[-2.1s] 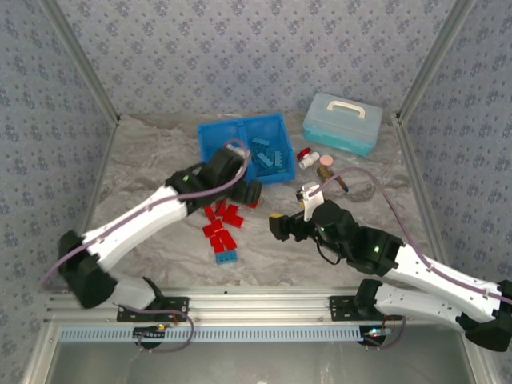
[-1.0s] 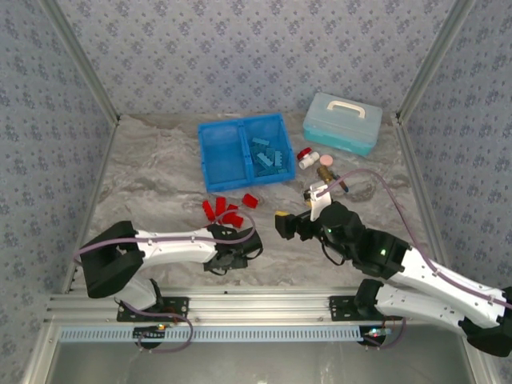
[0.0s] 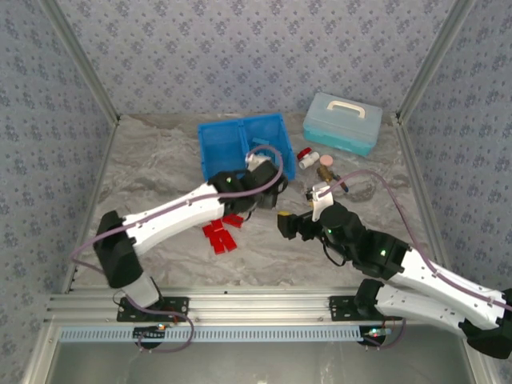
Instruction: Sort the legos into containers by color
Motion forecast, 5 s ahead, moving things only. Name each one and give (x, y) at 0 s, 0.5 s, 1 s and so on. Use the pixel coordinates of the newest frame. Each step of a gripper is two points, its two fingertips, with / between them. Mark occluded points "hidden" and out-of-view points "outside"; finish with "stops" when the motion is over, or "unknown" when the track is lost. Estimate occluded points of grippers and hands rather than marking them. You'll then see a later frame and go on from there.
red lego brick: hidden (250, 201) (250, 201) (250, 201) (250, 201) hidden hidden hidden (215, 158) (220, 168) (223, 174)
robot's left gripper: (249, 190)/(268, 193) (266, 145)/(280, 153) (262, 144)/(279, 157) (250, 134)/(275, 147) (179, 189)/(209, 202) (172, 210)/(201, 223) (172, 208)/(201, 220) (168, 207)/(199, 218) (153, 205)/(185, 209) stops
robot's right gripper: (281, 213)/(309, 202) (289, 212)/(317, 202) (292, 212)/(320, 203) (289, 211)/(317, 201) (255, 215)/(278, 199) (242, 205)/(261, 191) (243, 205)/(254, 197) (241, 204)/(247, 199) (212, 163)/(220, 159) (215, 164)/(225, 161) (213, 157)/(225, 153)

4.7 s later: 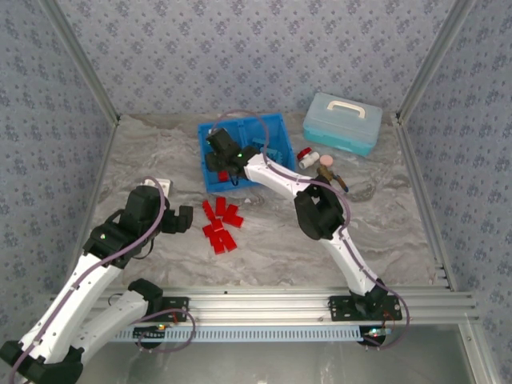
red lego brick: (234, 220) (234, 220) (234, 220) hidden hidden hidden (218, 167) hidden (220, 179) stops
robot's left gripper: (153, 206)/(185, 209) (153, 206)/(185, 209) (153, 206)/(185, 209) (153, 206)/(185, 209) (152, 206)/(185, 208) (155, 205)/(187, 208) (162, 206)/(192, 212) (169, 206)/(197, 215) stops
robot's right gripper: (212, 160)/(224, 157) (215, 170)/(227, 163) (230, 221)/(242, 207) (235, 225)/(246, 213) (236, 225)/(241, 220) (230, 207)/(237, 201) (216, 165)/(224, 162) (216, 165)/(226, 164) (213, 157)/(226, 156) (224, 195)/(239, 196) (224, 209)/(241, 214)

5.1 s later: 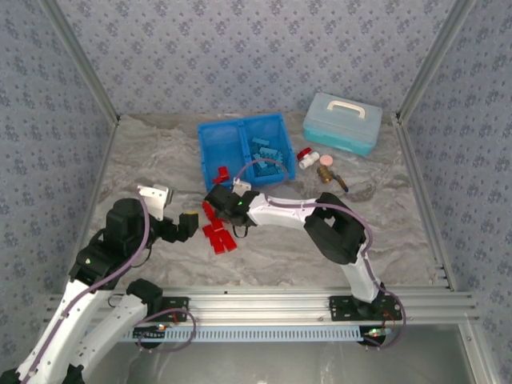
robot's left gripper: (167, 205)/(196, 213) (167, 204)/(195, 213) (167, 204)/(196, 213) (166, 204)/(195, 213) (165, 204)/(195, 212) (163, 204)/(192, 212) (163, 204)/(192, 211) (158, 205)/(189, 209) (171, 221)/(195, 212) (195, 212)/(213, 206) (201, 211)/(208, 209)
robot's right gripper: (224, 209)/(241, 214) (224, 212)/(240, 216) (229, 216)/(240, 217) (241, 221)/(247, 222) (229, 184)/(237, 183) (220, 150)/(227, 150) (214, 150)/(226, 150) (214, 151)/(227, 148) (265, 191)/(294, 187) (270, 205)/(299, 196) (274, 206)/(303, 197)

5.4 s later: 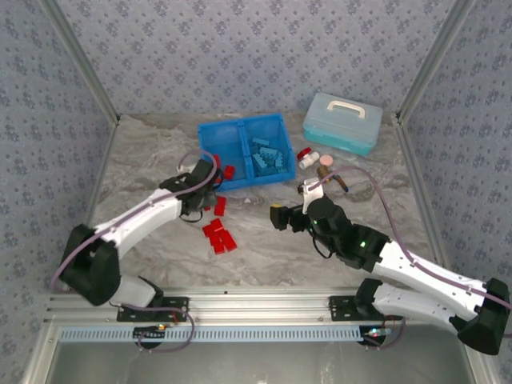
red lego brick: (206, 202) hidden hidden (234, 160) stops
red lego brick: (220, 206) (220, 206) (220, 206) (220, 206) hidden hidden hidden (232, 190) hidden (226, 153) (226, 153)
robot's left gripper: (199, 199)/(203, 198) (211, 147)/(215, 146) (221, 142)/(228, 142) (209, 141)/(224, 139) (203, 206)/(220, 207) (213, 208)/(229, 209) (216, 210)/(224, 210) (224, 183)/(232, 184) (222, 147)/(230, 147) (220, 143)/(233, 141) (211, 144)/(226, 141)

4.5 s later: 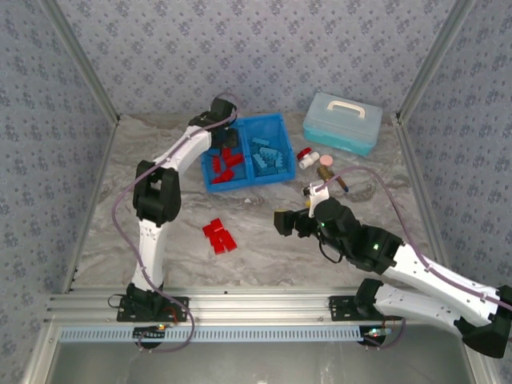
red lego brick: (209, 230) (209, 230) (209, 230) hidden hidden hidden hidden hidden hidden hidden (218, 148)
robot's left gripper: (220, 142)/(232, 141) (212, 143)/(226, 141) (194, 217)/(210, 213) (198, 232)/(214, 228) (200, 233)/(213, 230) (189, 228)/(207, 225) (197, 220)/(205, 219) (207, 183)/(215, 182) (214, 133)/(222, 133) (209, 140)/(223, 141) (203, 151)/(219, 149)
robot's right gripper: (278, 212)/(306, 204) (276, 212)/(304, 204) (268, 212)/(296, 204) (266, 211)/(294, 203) (265, 211)/(294, 203) (265, 211)/(293, 203) (266, 211)/(294, 203) (265, 210)/(293, 202) (267, 206)/(295, 199) stops

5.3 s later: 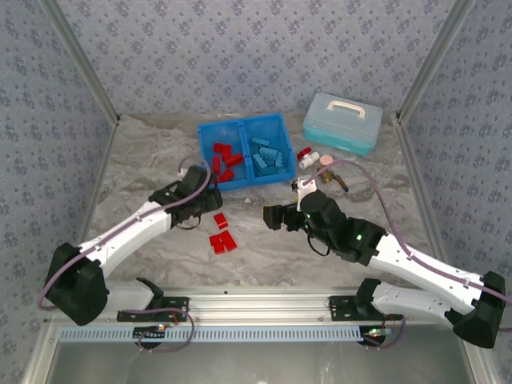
red lego brick: (221, 221) (221, 221) (222, 221) (221, 219) hidden (231, 144) (231, 149) stops
robot's left gripper: (200, 202)/(215, 197) (210, 219)/(226, 214) (217, 219)/(227, 216) (215, 191)/(223, 189) (207, 129)/(215, 127) (221, 130)/(234, 127) (211, 144)/(228, 141) (206, 224)/(223, 221) (208, 248)/(225, 245) (209, 250)/(223, 248) (210, 252)/(222, 250)

